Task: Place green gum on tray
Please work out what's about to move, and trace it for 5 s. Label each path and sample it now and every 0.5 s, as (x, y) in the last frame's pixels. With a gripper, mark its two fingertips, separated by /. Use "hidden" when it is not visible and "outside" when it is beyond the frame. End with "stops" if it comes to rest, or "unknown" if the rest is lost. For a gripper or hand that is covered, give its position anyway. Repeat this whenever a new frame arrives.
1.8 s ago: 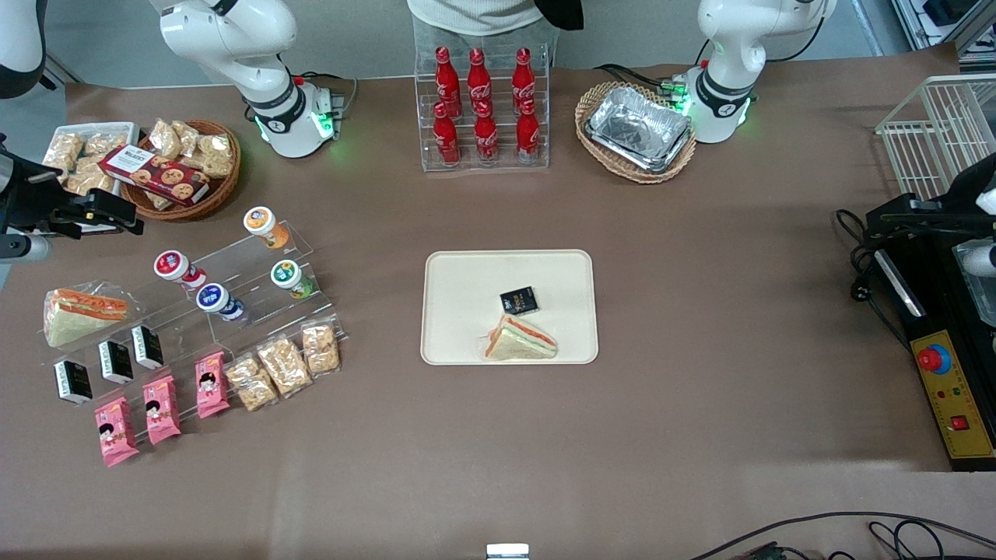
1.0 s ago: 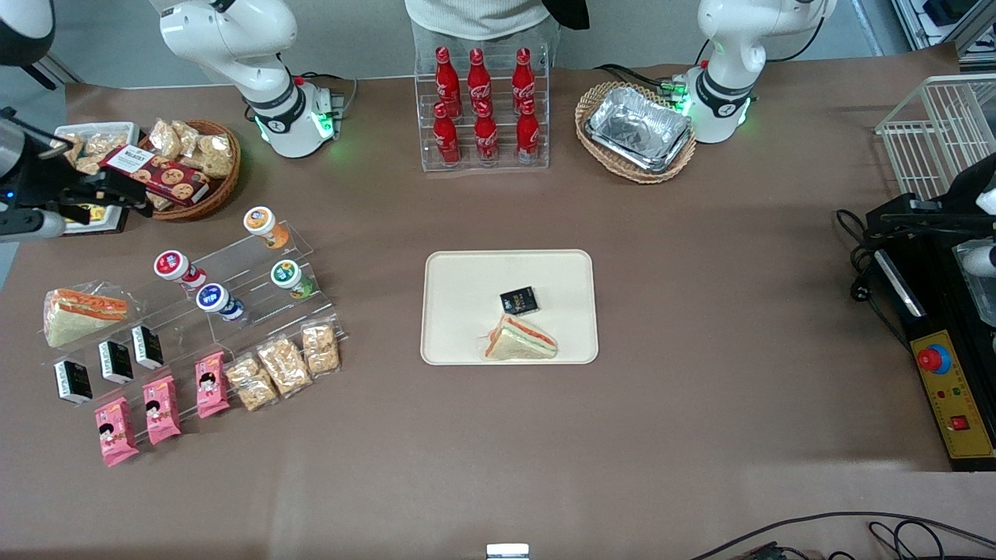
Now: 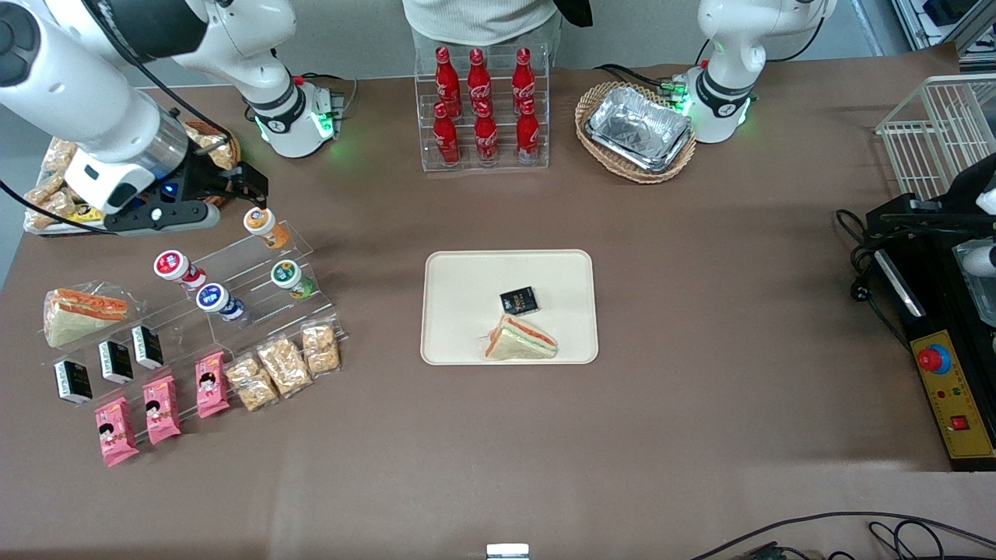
gripper: (208, 211)/(263, 204) (223, 222)/(274, 216) (239, 237)/(287, 232) (244, 248)/(290, 244) (249, 263)/(293, 260) (258, 276)/(300, 274) (262, 278)/(303, 276) (265, 278)/(306, 277) (266, 281)/(307, 279) (271, 282)/(306, 281) (277, 283)/(303, 282)

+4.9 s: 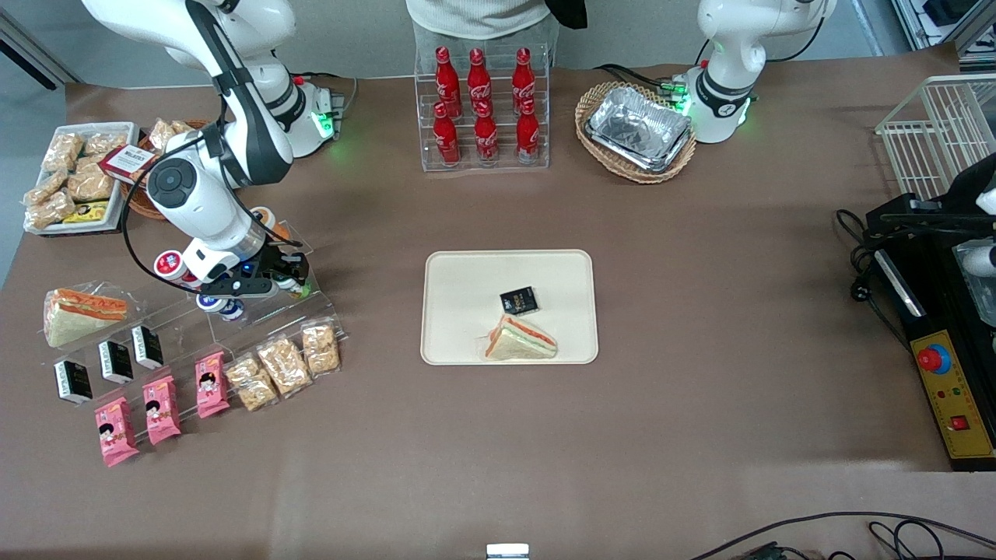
green gum bottle: (291, 278) (291, 278) (274, 273) (234, 250) (254, 222) (361, 207) (438, 234) (467, 257) (467, 260) stops
gripper: (277, 283)/(303, 282) (277, 284)/(302, 283) (257, 276)/(284, 273) (205, 251)/(235, 247) (225, 213)/(258, 209) (340, 196)/(373, 199) (425, 227)/(454, 232) (455, 259)/(481, 264) (458, 262)/(481, 268) (458, 267)/(481, 272) (449, 265)/(486, 275)

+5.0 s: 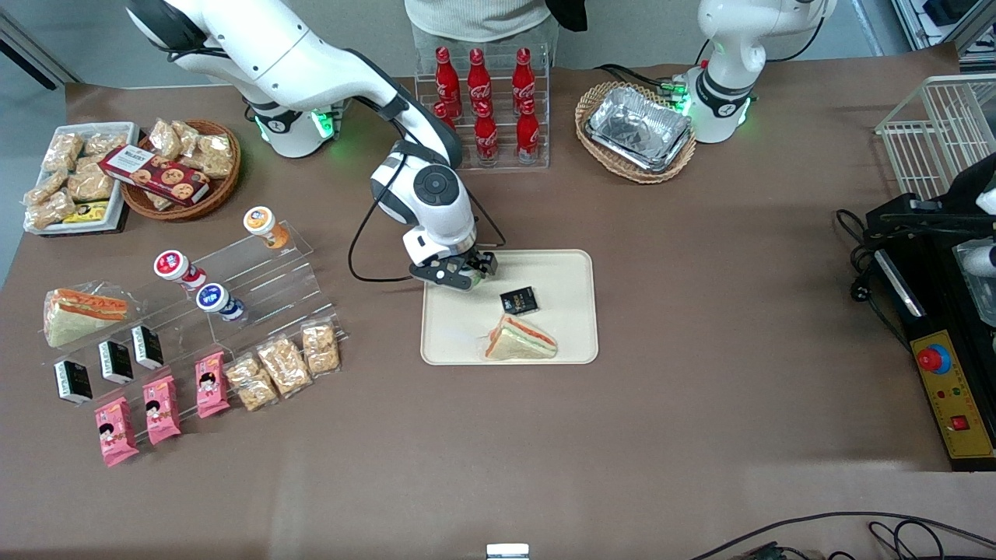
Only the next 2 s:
gripper: (449, 265)/(486, 275) (449, 268)/(486, 279) (425, 266)/(466, 279) (350, 262)/(397, 275) (216, 286)/(268, 293)

